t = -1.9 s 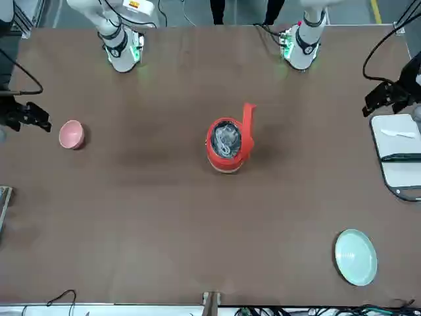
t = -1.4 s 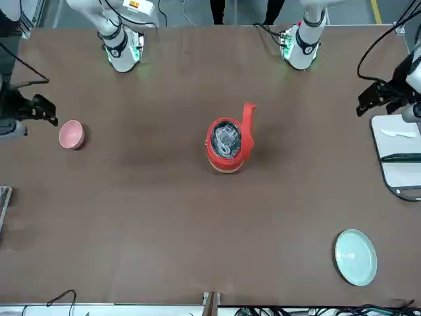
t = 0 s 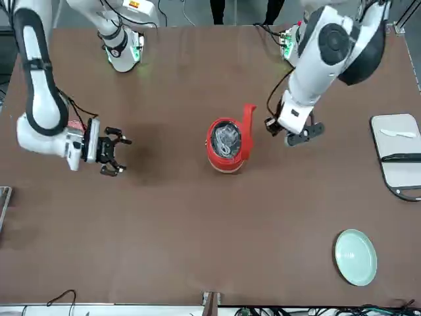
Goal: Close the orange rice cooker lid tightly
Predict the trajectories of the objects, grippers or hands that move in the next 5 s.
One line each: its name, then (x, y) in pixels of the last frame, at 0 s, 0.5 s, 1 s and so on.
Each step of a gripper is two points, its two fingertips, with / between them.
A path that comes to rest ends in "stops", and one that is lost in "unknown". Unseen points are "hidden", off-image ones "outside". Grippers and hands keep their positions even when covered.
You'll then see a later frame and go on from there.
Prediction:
orange rice cooker lid: (248, 131) (245, 132) (232, 134) (228, 136) stops
left gripper: (126, 169)/(131, 142) (156, 168)/(158, 147) (174, 161)/(175, 141) (186, 155)/(187, 136) (192, 153)/(193, 134) (196, 152)/(197, 133) (200, 151)/(201, 132) (201, 153)/(201, 133) stops
right gripper: (273, 135)/(289, 134) (251, 128)/(266, 129) (229, 132)/(244, 135) (221, 136)/(236, 139) (223, 138)/(238, 142) (225, 141)/(241, 145) (228, 143)/(245, 147) (270, 162)/(290, 156) (310, 159)/(332, 150) (341, 144)/(369, 136) (347, 136)/(376, 130)

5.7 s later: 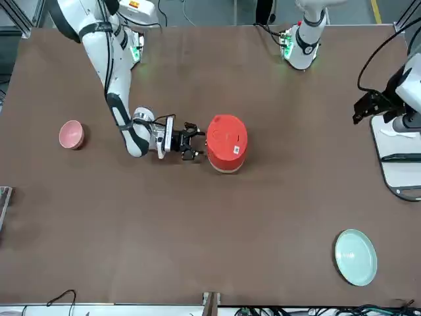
left gripper: (203, 152)/(205, 134) (205, 152)/(206, 135) (205, 151)/(207, 137) (207, 149)/(207, 138) (207, 149)/(207, 138) (206, 153)/(206, 137) (203, 159)/(205, 134) (201, 165)/(203, 138) (183, 180)/(185, 153) (162, 196)/(163, 167) (150, 201)/(153, 174)
right gripper: (355, 123)/(386, 122) (358, 124)/(389, 122) (363, 124)/(395, 121) (366, 122)/(399, 120) (368, 123)/(401, 120) (368, 123)/(401, 120) (368, 123)/(401, 120) (368, 123)/(401, 120) (370, 123)/(403, 120) stops

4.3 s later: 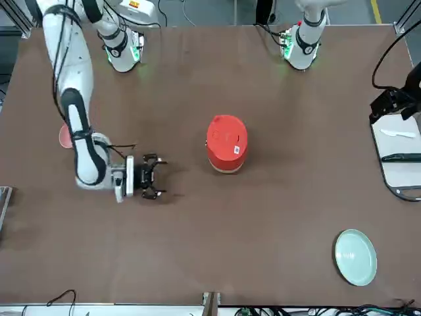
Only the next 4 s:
left gripper: (166, 192)/(167, 163) (155, 201)/(156, 172) (141, 199)/(150, 176) (126, 193)/(139, 176) (107, 169)/(113, 158) (88, 147)/(88, 139) (74, 130)/(74, 124) stops
right gripper: (371, 123)/(404, 119) (370, 122)/(403, 118) (367, 119)/(400, 115) (365, 115)/(398, 111) (367, 109)/(400, 106) (368, 104)/(401, 101) (367, 103)/(401, 100) (365, 101)/(398, 101) (364, 101)/(397, 101)

